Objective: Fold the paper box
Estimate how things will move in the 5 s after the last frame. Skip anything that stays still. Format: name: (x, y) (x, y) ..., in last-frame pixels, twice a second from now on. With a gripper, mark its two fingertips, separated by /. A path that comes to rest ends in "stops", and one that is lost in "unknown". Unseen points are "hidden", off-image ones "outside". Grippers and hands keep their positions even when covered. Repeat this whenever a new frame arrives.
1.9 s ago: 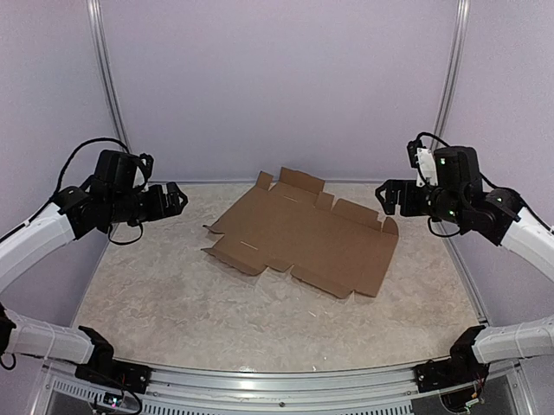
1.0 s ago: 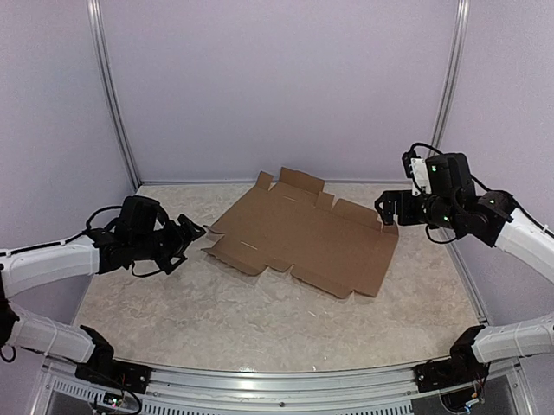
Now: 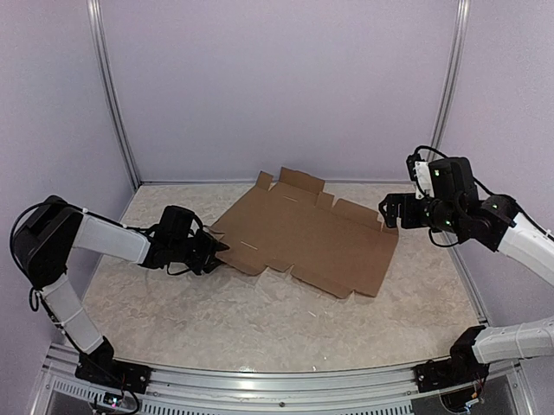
brown cardboard box: (305, 235) (305, 235) (304, 238) (299, 258) (270, 263) (268, 260) (272, 254) (277, 255) (280, 258) (274, 268) (268, 279)
robot's left gripper: (222, 260)/(227, 247) (222, 255)/(224, 252) (219, 257)/(219, 256) (210, 244)/(210, 243) (189, 227)/(189, 227) (195, 214)/(195, 214) (203, 206)/(204, 206) (209, 202)/(209, 202) (210, 203)/(211, 203) (210, 208)/(211, 209) (174, 195)/(189, 197)
robot's right gripper: (380, 206)/(414, 204) (380, 207)/(414, 205) (380, 208)/(414, 205) (369, 199)/(402, 194) (345, 193)/(376, 186) (333, 187)/(358, 183) (330, 172)/(352, 163) (326, 188)/(343, 176) (330, 195)/(337, 189) (326, 202)/(326, 202) (328, 218)/(328, 218)

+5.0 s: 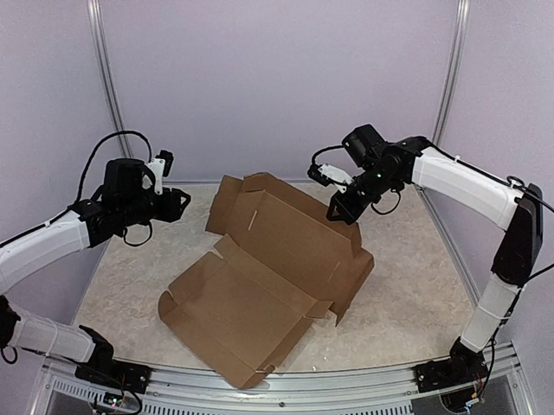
brown cardboard box: (268, 278) (260, 296) (255, 288) (252, 280) (249, 273) (251, 259) (251, 252) (249, 266) (255, 277) stops
robot's left gripper: (175, 196)/(190, 198) (198, 178)/(207, 175) (227, 185)/(229, 184) (239, 197)/(239, 197) (253, 199)/(253, 199) (241, 199)/(241, 199) (262, 231)/(262, 231) (228, 219)/(228, 219) (205, 228)/(205, 228) (203, 242)/(203, 242) (211, 244)/(211, 244)
robot's right gripper: (329, 218)/(329, 218) (322, 236)/(322, 236) (316, 230)/(316, 230) (313, 222)/(313, 222) (311, 221)/(311, 221) (313, 219)/(313, 219) (318, 222)/(318, 222) (317, 225)/(317, 225) (320, 223)/(320, 223) (318, 226)/(318, 226) (319, 228)/(319, 228)

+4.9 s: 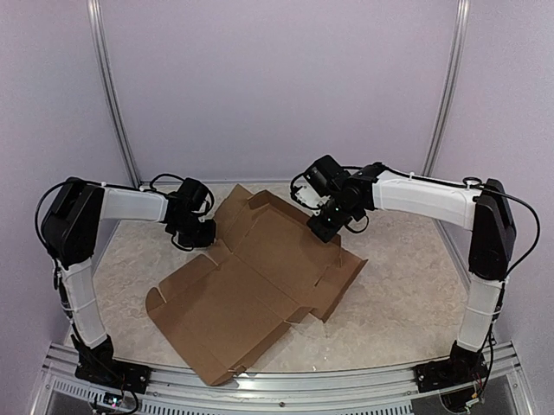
brown cardboard box: (255, 280) (257, 280) (255, 277) (253, 275) (253, 273) (261, 284) (262, 292) (267, 288) (269, 297) (270, 305) (272, 302)
robot's left gripper: (210, 244)/(210, 244) (220, 246)/(220, 246) (233, 253)/(233, 253) (237, 260)/(237, 260) (209, 220)/(211, 220) (180, 200)/(187, 198) (183, 216)/(188, 213) (201, 229)/(205, 226) (210, 231)/(214, 229) (213, 236)/(217, 235) (213, 244)/(218, 242)
robot's right gripper: (319, 228)/(319, 228) (322, 227)/(322, 227) (321, 226)/(321, 226) (322, 229)/(322, 229) (322, 221)/(322, 221) (313, 215)/(313, 215) (303, 217)/(303, 217) (305, 211)/(305, 211) (305, 216)/(305, 216) (305, 226)/(305, 226) (306, 226)/(306, 226)

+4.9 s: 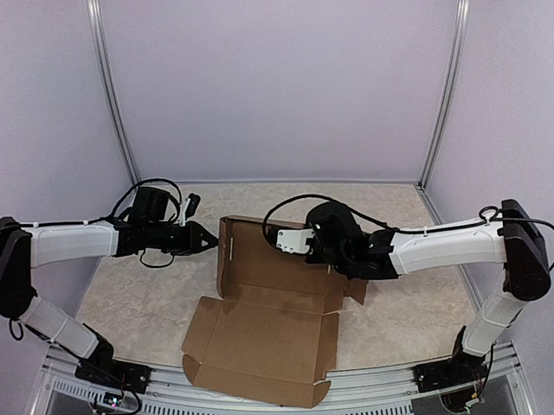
brown cardboard box: (272, 305) (276, 277) stops
robot's left gripper: (214, 243)/(218, 242) (213, 244)/(218, 243) (213, 245)/(220, 245) (217, 243)/(229, 243) (222, 241)/(235, 243) (222, 233)/(238, 236) (223, 232)/(241, 235) (229, 233)/(236, 234) (225, 232)/(237, 234) (227, 230)/(241, 232) (234, 227)/(245, 229)
robot's right gripper: (305, 227)/(305, 227) (307, 211)/(307, 211) (306, 218)/(306, 218) (307, 221)/(307, 221) (308, 226)/(308, 226) (307, 226)/(307, 226) (305, 227)/(305, 227) stops

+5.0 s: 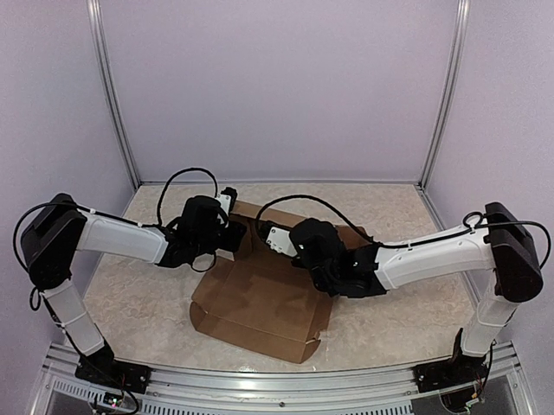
brown cardboard box: (275, 278) (275, 279) (274, 282) (279, 276) (284, 271) (288, 282) (291, 289) stops
robot's left gripper: (234, 227)/(245, 229) (236, 227)/(236, 227) (239, 226)/(240, 226) (254, 219)/(254, 220) (254, 210)/(255, 210) (266, 225)/(267, 225) (269, 227)/(270, 228) (266, 227)/(270, 230) (263, 230)/(270, 234) (260, 232)/(267, 235) (264, 229)/(266, 230)
robot's right gripper: (303, 229)/(303, 229) (301, 229)/(301, 229) (283, 250)/(296, 227) (280, 238)/(299, 208) (297, 196)/(315, 184) (296, 195)/(296, 195) (285, 205)/(285, 205) (273, 204)/(273, 204) stops

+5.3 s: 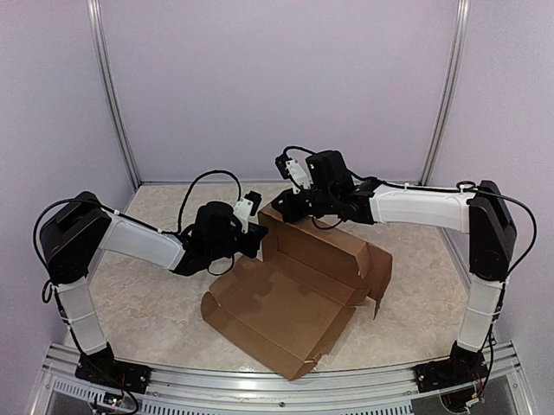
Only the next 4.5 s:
robot's left gripper: (265, 230)/(266, 230) (266, 230)/(267, 230) (264, 231)/(270, 233) (270, 226)/(276, 228) (273, 228)/(274, 228) (259, 226)/(260, 226) (248, 231)/(249, 231) (239, 240)/(240, 240) (235, 243)/(236, 243) (241, 247)/(242, 247)
robot's right gripper: (273, 205)/(273, 205) (268, 201)/(268, 201) (267, 208)/(267, 208) (268, 208)/(268, 208) (270, 208)/(270, 208) (296, 207)/(298, 206) (334, 191)/(334, 191) (346, 205)/(346, 205) (346, 217)/(346, 217) (329, 212)/(329, 212)

